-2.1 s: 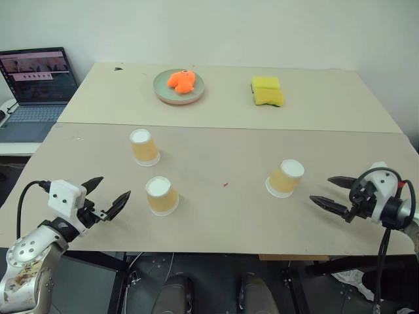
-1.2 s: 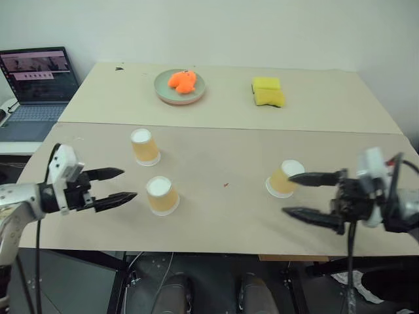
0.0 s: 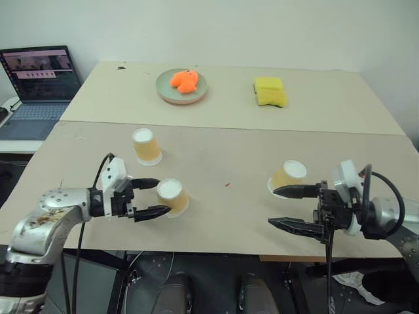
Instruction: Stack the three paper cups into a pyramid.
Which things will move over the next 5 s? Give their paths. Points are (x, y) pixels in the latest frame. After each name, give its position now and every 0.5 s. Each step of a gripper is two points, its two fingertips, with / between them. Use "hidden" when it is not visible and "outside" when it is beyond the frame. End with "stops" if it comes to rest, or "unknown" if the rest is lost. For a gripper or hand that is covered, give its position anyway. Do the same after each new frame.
yellow paper cup: (173, 198) (172, 191) (183, 183) (204, 178) (226, 173) stops
left gripper: (160, 182)/(172, 209) (165, 171)/(177, 192) (176, 164)/(188, 183) (199, 158)/(209, 179) (222, 152)/(230, 174) (184, 116)/(204, 134) (134, 121)/(161, 128) (136, 122)/(161, 128) (137, 120)/(162, 126) (135, 118)/(161, 125) (139, 130)/(164, 134)
right gripper: (273, 191)/(268, 220) (275, 187)/(269, 215) (273, 185)/(267, 214) (271, 187)/(264, 216) (269, 188)/(261, 219) (267, 188)/(261, 218) (261, 186)/(256, 215) (262, 186)/(256, 215) (263, 187)/(256, 216) (264, 183)/(257, 212) (264, 184)/(258, 212)

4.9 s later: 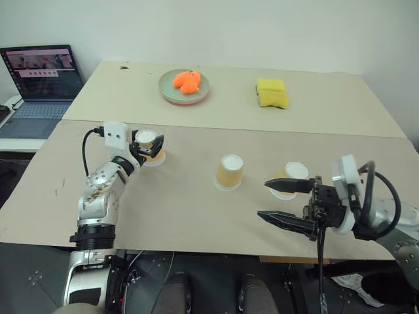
yellow paper cup: (151, 148) (152, 146) (170, 154) (194, 172) (198, 174) stops
yellow paper cup: (285, 179) (285, 179) (285, 179) (285, 179) (285, 179) (285, 179) (285, 179) (285, 179) (285, 178) (277, 167) (236, 125)
left gripper: (138, 130)/(164, 135) (141, 127)/(165, 131) (165, 135)/(185, 144) (200, 152)/(213, 169) (208, 148)/(220, 169) (190, 107)/(205, 125) (203, 125)/(213, 156) (220, 140)/(227, 175) (217, 149)/(223, 182) (204, 152)/(214, 183) (177, 152)/(190, 178)
right gripper: (264, 184)/(257, 213) (267, 183)/(259, 212) (268, 183)/(260, 211) (268, 183)/(261, 211) (271, 180)/(262, 208) (274, 179)/(265, 207) (308, 178)/(292, 196) (324, 175)/(301, 189) (305, 165)/(285, 178) (292, 150)/(275, 163) (253, 100)/(238, 123)

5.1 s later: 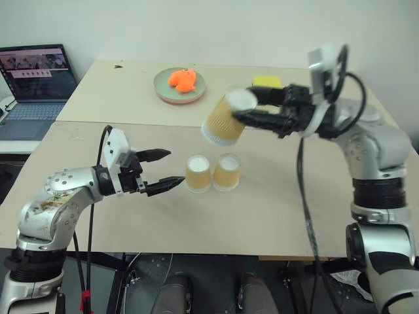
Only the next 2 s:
yellow paper cup: (228, 117) (213, 143) (213, 150) stops
left gripper: (172, 152)/(185, 177) (171, 150)/(187, 175) (172, 148)/(188, 173) (172, 147)/(189, 171) (166, 131)/(183, 150)
right gripper: (245, 90)/(231, 114) (223, 116)/(215, 140) (219, 125)/(213, 149) (220, 123)/(215, 153) (262, 100)/(260, 122)

